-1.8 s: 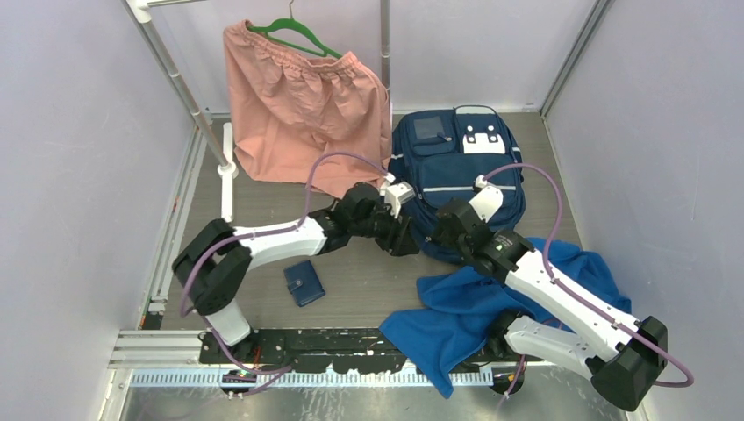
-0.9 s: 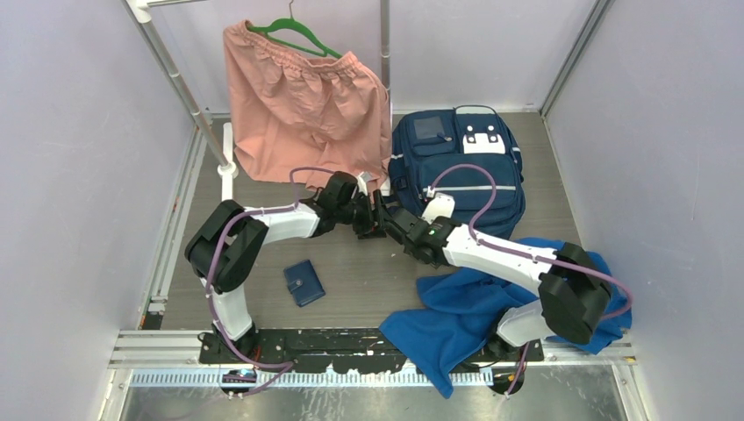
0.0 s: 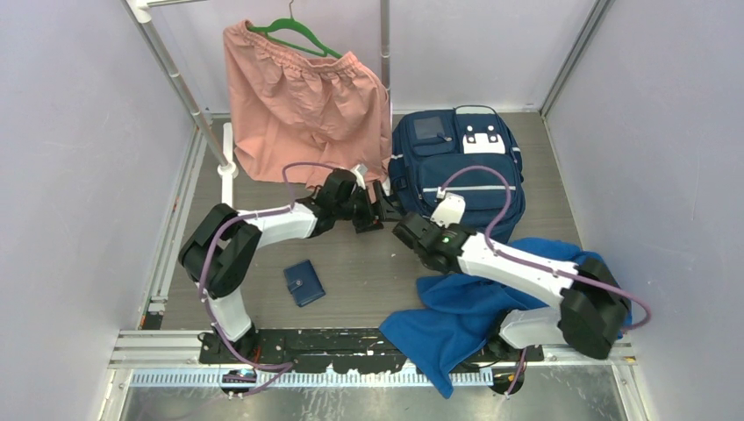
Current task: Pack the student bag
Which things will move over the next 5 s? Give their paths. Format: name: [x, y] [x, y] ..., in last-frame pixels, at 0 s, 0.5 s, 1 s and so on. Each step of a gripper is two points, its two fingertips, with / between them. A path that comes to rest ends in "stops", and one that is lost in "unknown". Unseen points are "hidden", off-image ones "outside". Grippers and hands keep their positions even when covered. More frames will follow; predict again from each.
robot's left gripper: [384, 227]/[402, 218] [397, 225]/[413, 214] [415, 212]/[415, 212] [417, 214]/[417, 214] [418, 214]/[418, 213] [419, 215]/[419, 214] [419, 215]/[419, 215] [420, 216]/[420, 216] [421, 217]/[421, 216] [435, 224]/[436, 223] [436, 225]/[437, 225]
robot's right gripper: [432, 244]/[432, 244] [429, 245]/[435, 247] [420, 243]/[443, 251] [423, 241]/[438, 249] [427, 240]/[435, 245] [420, 239]/[431, 245] [414, 239]/[425, 245] [417, 236]/[425, 241] [424, 239]/[431, 243] [443, 238]/[450, 244] [437, 240]/[446, 246]

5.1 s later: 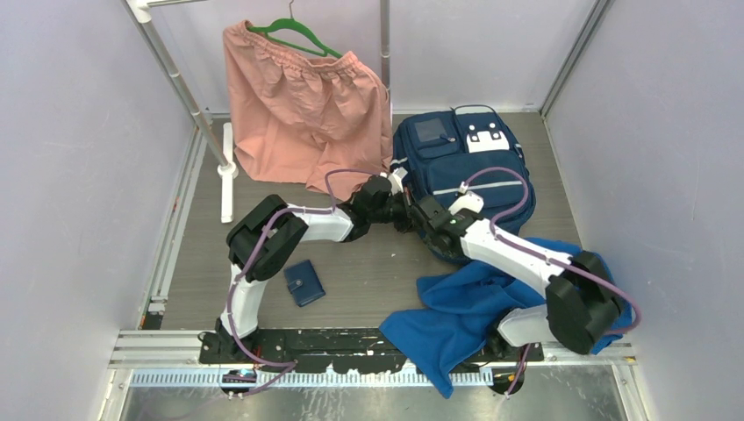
robot's left gripper: [436, 225]/[437, 225] [436, 224]/[437, 224] [435, 222]/[436, 222] [435, 222]/[436, 221] [435, 221]/[435, 221] [435, 221]/[435, 221] [435, 222]/[435, 221] [435, 222]/[435, 221] [435, 221]/[435, 220] [399, 183]/[399, 183] [407, 223]/[426, 212]
robot's right gripper: [437, 240]/[445, 245] [448, 243]/[456, 247] [452, 248]/[459, 252] [442, 247]/[453, 252] [443, 253]/[453, 259] [444, 250]/[451, 254] [445, 245]/[453, 250] [441, 245]/[449, 250] [447, 249]/[448, 250] stops

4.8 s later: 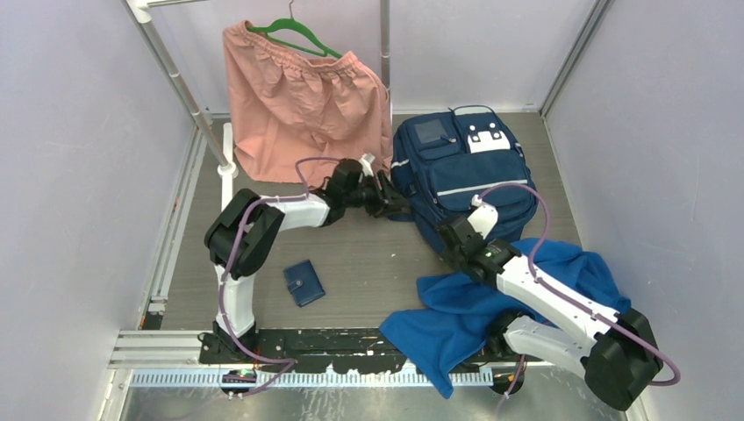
navy blue backpack: [464, 181] [464, 181] [463, 181] [458, 178] [455, 177] [455, 177] [455, 177] [453, 176] [445, 175] stops
robot's left gripper: [402, 209]/[410, 204] [407, 220]/[424, 205] [419, 208]/[420, 206] [408, 197]/[408, 197] [392, 185]/[396, 181] [396, 211]/[416, 204] [407, 226]/[426, 220] [418, 215]/[418, 215] [378, 193]/[379, 193] [353, 189]/[369, 182] [385, 221]/[405, 224]

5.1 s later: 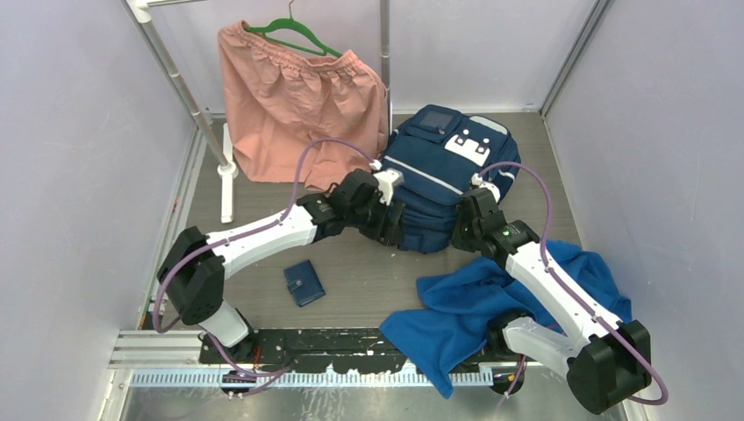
navy blue backpack: [442, 178] [442, 178] [442, 178] [442, 178] [439, 179] [436, 179] [440, 185] [440, 193] [436, 198] stops
robot's left gripper: [385, 229]/[403, 238] [411, 226]/[421, 245] [412, 236]/[420, 253] [411, 239]/[413, 243] [391, 227]/[392, 228] [373, 224]/[374, 225] [382, 235]/[382, 235] [395, 255]/[399, 261] [338, 213]/[361, 220] [305, 234]/[335, 230] [281, 261]/[314, 250]
robot's right gripper: [451, 239]/[452, 239] [451, 239]/[451, 239] [451, 239]/[451, 239] [451, 239]/[452, 239] [452, 237]/[453, 237] [474, 231]/[474, 231] [483, 229]/[489, 234] [507, 195]/[523, 208] [404, 212]/[427, 204] [410, 212]/[412, 210] [420, 195]/[420, 195]

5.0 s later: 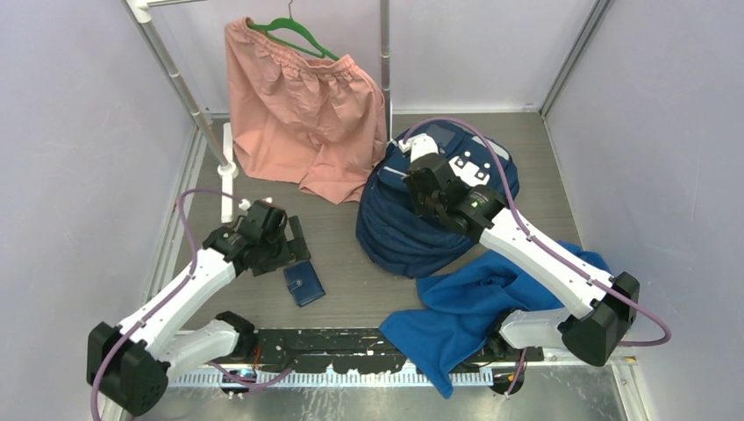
small navy wallet: [303, 283] [303, 283] [308, 281] [314, 271] [317, 250] [318, 225] [322, 205] [328, 199] [333, 196] [337, 194] [341, 193]
robot's left gripper: [276, 267]/[309, 254] [279, 295]/[303, 277] [294, 291]/[305, 283] [304, 282]/[304, 281] [312, 248]/[312, 248] [310, 225]/[311, 225] [313, 208]/[314, 207] [322, 200]/[322, 200] [319, 197]/[320, 197] [315, 198]/[324, 193] [317, 201]/[331, 194]
robot's right gripper: [420, 194]/[420, 194] [418, 194]/[418, 194] [417, 195]/[417, 195] [417, 195]/[417, 195] [408, 206]/[431, 198] [351, 198]/[377, 193] [344, 185]/[350, 196] [345, 180]/[338, 191] [340, 189]/[335, 198] [335, 197]/[333, 199] [340, 199]/[338, 201]

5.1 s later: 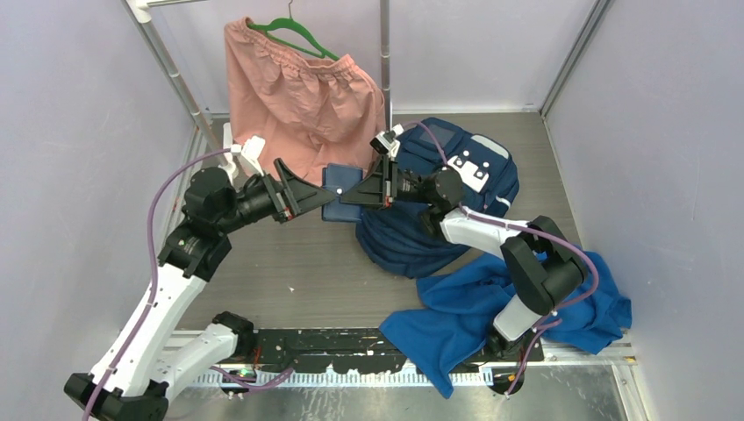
small navy wallet: [342, 193] [338, 203] [334, 213] [331, 221] [333, 221] [348, 220] [381, 204] hidden hidden hidden hidden
robot's left gripper: [321, 201]/[334, 193] [332, 193]/[333, 192] [323, 204]/[324, 202] [326, 213]/[328, 211] [327, 215]/[329, 212] [346, 215]/[347, 213] [382, 193]/[383, 191] [417, 201]/[424, 182] [403, 218]/[414, 200] [413, 220]/[414, 219] [409, 225]/[422, 212]
robot's right gripper: [339, 201]/[337, 202] [336, 208]/[334, 211] [392, 196]/[414, 192] [412, 215]/[426, 206] [415, 208]/[418, 205] [414, 197]/[416, 195] [402, 199]/[405, 199] [412, 195]/[415, 194] [415, 202]/[417, 201] stops

